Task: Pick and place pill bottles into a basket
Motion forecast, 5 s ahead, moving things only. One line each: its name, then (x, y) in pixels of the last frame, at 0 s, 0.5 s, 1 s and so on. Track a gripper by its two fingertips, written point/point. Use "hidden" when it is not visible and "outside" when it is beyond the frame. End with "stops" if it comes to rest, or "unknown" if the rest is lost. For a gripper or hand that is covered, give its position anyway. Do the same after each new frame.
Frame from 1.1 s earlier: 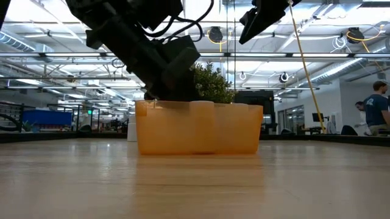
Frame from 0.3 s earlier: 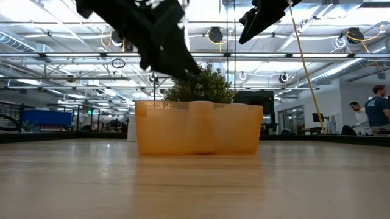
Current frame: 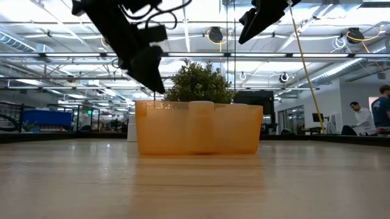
white pill bottle: (135, 128) (135, 128) (135, 128) (135, 128) (135, 128) (135, 128) (143, 102) (155, 64) (162, 84) (165, 122) (163, 127)
robot's left gripper: (157, 90)/(164, 92) (139, 108)/(146, 110) (133, 88)/(139, 90) (134, 101)/(141, 101) (137, 115)/(144, 116) (139, 122)/(145, 122) (143, 106)/(147, 104) (158, 47)/(162, 38) (168, 75)/(173, 68) (169, 108)/(174, 106) (167, 116)/(171, 114)
robot's right gripper: (246, 38)/(240, 42) (251, 40)/(245, 45) (250, 43)/(244, 47) (251, 43)/(245, 47) (251, 42)/(245, 47) (253, 42)/(246, 47) (253, 43)/(246, 48) (249, 43)/(244, 48) (245, 41)/(240, 46) (248, 42)/(243, 47) (250, 43)/(245, 48)

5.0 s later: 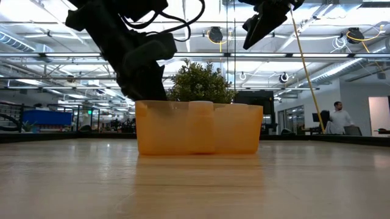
robot's left gripper: (167, 116)/(171, 114) (156, 82)/(163, 72) (115, 24)/(118, 9) (102, 24)/(97, 16) (96, 48)/(83, 36) (92, 64)/(76, 54) (87, 54)/(65, 43) stops
robot's right gripper: (250, 43)/(245, 48) (250, 43)/(245, 48) (266, 26)/(260, 35) (280, 7)/(273, 21) outside outside outside outside outside outside outside

